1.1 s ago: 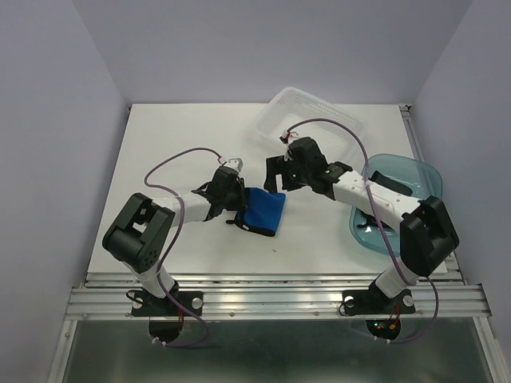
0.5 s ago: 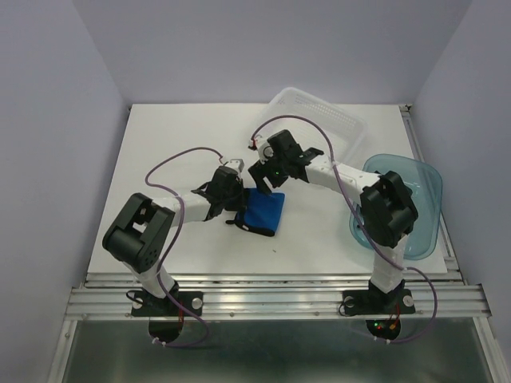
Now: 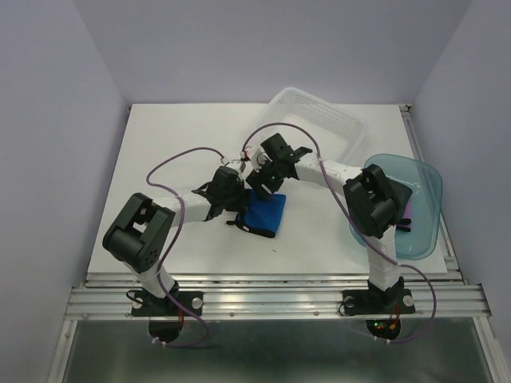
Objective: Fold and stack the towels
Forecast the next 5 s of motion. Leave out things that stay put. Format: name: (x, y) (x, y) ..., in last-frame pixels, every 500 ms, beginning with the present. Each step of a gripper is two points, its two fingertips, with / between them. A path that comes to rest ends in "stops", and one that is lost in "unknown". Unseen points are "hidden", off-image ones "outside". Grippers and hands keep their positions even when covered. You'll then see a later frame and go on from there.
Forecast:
blue folded towel: (262, 213) (262, 213) (263, 217) (264, 220) (264, 221) (266, 222) (288, 214) (337, 194) (363, 178) (374, 183) (376, 189)
robot's left gripper: (247, 204)/(248, 204) (247, 205)/(247, 205) (246, 208)/(247, 208) (248, 210)/(248, 210) (247, 209)/(248, 209) (240, 205)/(253, 205) (227, 189)/(247, 189) (221, 191)/(242, 190) stops
robot's right gripper: (258, 200)/(266, 187) (256, 198)/(262, 188) (256, 198)/(263, 188) (262, 203)/(270, 193) (263, 207)/(268, 201) (268, 206)/(268, 206) (298, 196)/(298, 196) (349, 173)/(349, 173) (378, 160)/(378, 160) (393, 173)/(393, 173) (400, 182)/(400, 182)

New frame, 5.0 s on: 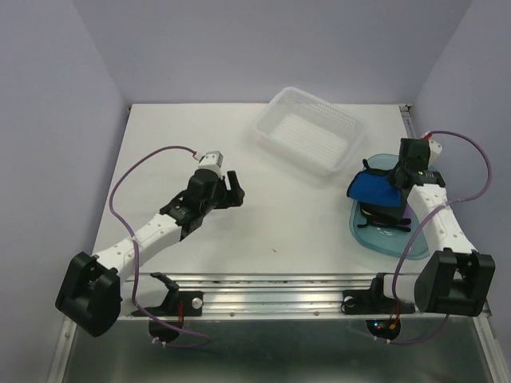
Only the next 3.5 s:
blue folded towel: (376, 188) (382, 192) (386, 196) stops
robot's left gripper: (223, 193)/(243, 192) (224, 193)/(244, 192) (225, 193)/(246, 192) (225, 193)/(246, 192) (226, 193)/(246, 193) (226, 195)/(246, 194) (225, 194)/(246, 194) (193, 176)/(219, 167)
robot's right gripper: (399, 182)/(399, 182) (404, 188)/(404, 188) (408, 189)/(408, 189) (399, 187)/(416, 195) (393, 182)/(396, 184) (378, 193)/(379, 194) (378, 192)/(382, 196) (396, 151)/(419, 169)

